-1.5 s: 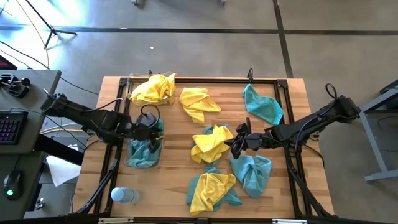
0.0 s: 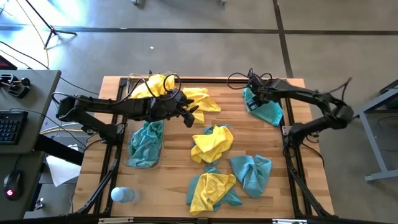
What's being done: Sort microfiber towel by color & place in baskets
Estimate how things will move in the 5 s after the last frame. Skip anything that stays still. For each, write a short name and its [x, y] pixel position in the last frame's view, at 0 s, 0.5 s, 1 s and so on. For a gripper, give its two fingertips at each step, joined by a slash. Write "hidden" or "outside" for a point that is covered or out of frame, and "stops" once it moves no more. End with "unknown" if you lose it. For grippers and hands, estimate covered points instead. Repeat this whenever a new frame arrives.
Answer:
teal microfiber towel: [262, 106] [259, 104] [256, 102] [246, 105] [237, 112] [236, 115] [222, 116] [175, 120] [148, 135] stops
robot's left gripper: [194, 101]/[198, 106] [195, 104]/[199, 109] [198, 102]/[201, 108] [220, 105]/[222, 111] [240, 105]/[241, 111] [240, 110]/[241, 116] [228, 114]/[229, 115] [175, 113]/[175, 114] [152, 130]/[153, 130] [151, 142]/[151, 144] [152, 142]/[152, 147]
robot's right gripper: [258, 102]/[262, 100] [255, 109]/[261, 105] [261, 105]/[261, 105] [253, 106]/[253, 106] [240, 112]/[240, 112] [238, 110]/[238, 110] [239, 111]/[239, 109] [239, 115]/[240, 112] [237, 116]/[239, 113] [232, 125]/[234, 123] [229, 131]/[231, 130]

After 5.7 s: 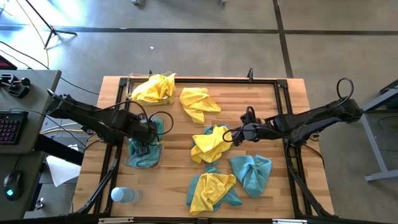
robot's left gripper: [148, 135]/[149, 141] [149, 131]/[150, 137] [147, 138]/[148, 144] [145, 140]/[147, 146] [145, 139]/[148, 148] [146, 140]/[148, 150] [143, 136]/[145, 146] [142, 137]/[144, 147] [140, 133]/[142, 143] [136, 124]/[140, 134] [136, 134]/[138, 144]

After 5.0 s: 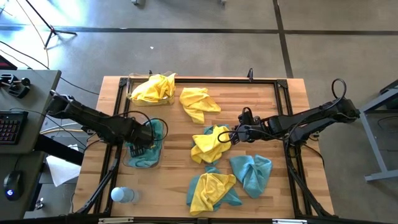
yellow microfiber towel: [211, 144] [211, 144] [211, 144] [211, 144] [211, 144] [211, 144] [211, 144] [210, 140] [190, 118] [144, 82] [140, 88]
robot's left gripper: [136, 134]/[138, 144] [141, 132]/[140, 143] [135, 130]/[135, 141] [139, 125]/[141, 137] [168, 130]/[170, 141] [200, 137]/[200, 148] [210, 140]/[211, 151] [207, 136]/[207, 136] [183, 98]/[183, 98] [133, 68]/[133, 68] [134, 68]/[134, 68]
robot's right gripper: [232, 129]/[235, 127] [232, 128]/[235, 127] [232, 128]/[235, 127] [232, 128]/[235, 126] [232, 128]/[235, 126] [235, 129]/[238, 127] [237, 132]/[240, 130] [241, 134]/[244, 131] [240, 132]/[243, 130] [237, 131]/[240, 128] [232, 125]/[235, 123]

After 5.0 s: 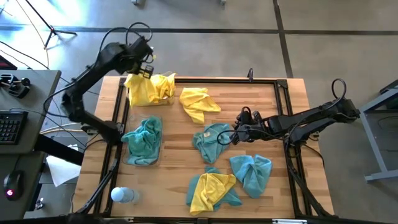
yellow microfiber towel: [140, 88] [140, 88] [142, 89] [143, 90] [143, 90] [145, 90] [147, 90] stops
robot's left gripper: [134, 68]/[134, 68] [136, 67]/[136, 67] [146, 86]/[146, 86] [148, 86]/[149, 86] [147, 89]/[150, 89] [149, 97]/[152, 96] [149, 92]/[152, 92] [149, 84]/[152, 84] [162, 89]/[165, 89] [163, 94]/[166, 94] [160, 89]/[163, 88]

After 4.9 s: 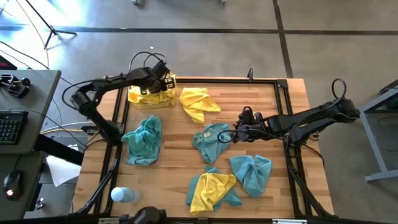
light blue microfiber towel: [252, 174] [252, 174] [252, 174] [252, 174] [252, 174] [252, 174] [252, 174] [252, 174] [251, 173] [249, 173] [222, 151]
robot's left gripper: [161, 90]/[164, 90] [157, 83]/[160, 82] [172, 98]/[175, 98] [194, 115]/[197, 116] [209, 129]/[212, 130] [211, 139]/[214, 141] [214, 138]/[220, 142] [211, 134]/[216, 140] [192, 140]/[194, 147] [164, 138]/[166, 145] [157, 136]/[157, 144]
robot's right gripper: [234, 125]/[237, 123] [235, 125]/[238, 123] [235, 123]/[238, 121] [236, 126]/[238, 123] [248, 134]/[251, 132] [253, 140]/[255, 137] [253, 140]/[256, 138] [251, 151]/[254, 148] [252, 169]/[257, 165] [250, 177]/[255, 175] [232, 150]/[232, 150]

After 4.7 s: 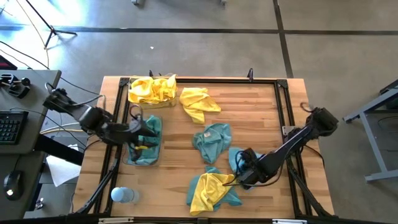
light blue microfiber towel: [245, 166] [206, 141] [189, 134] [190, 133] [191, 132] [184, 132] [164, 134] [148, 137] [146, 142] stops
robot's left gripper: [157, 137]/[158, 145] [164, 137]/[165, 145] [191, 133]/[192, 142] [196, 130]/[199, 138] [198, 136]/[199, 138] [182, 124]/[182, 124] [146, 123]/[146, 124] [149, 142]/[149, 142] [150, 148]/[151, 150] [149, 144]/[151, 148] [142, 137]/[143, 142]
robot's right gripper: [247, 168]/[248, 168] [218, 143]/[218, 143] [197, 137]/[197, 137] [196, 138]/[196, 137] [198, 138]/[198, 137] [199, 133]/[200, 131] [202, 132]/[205, 125] [202, 126]/[207, 119] stops

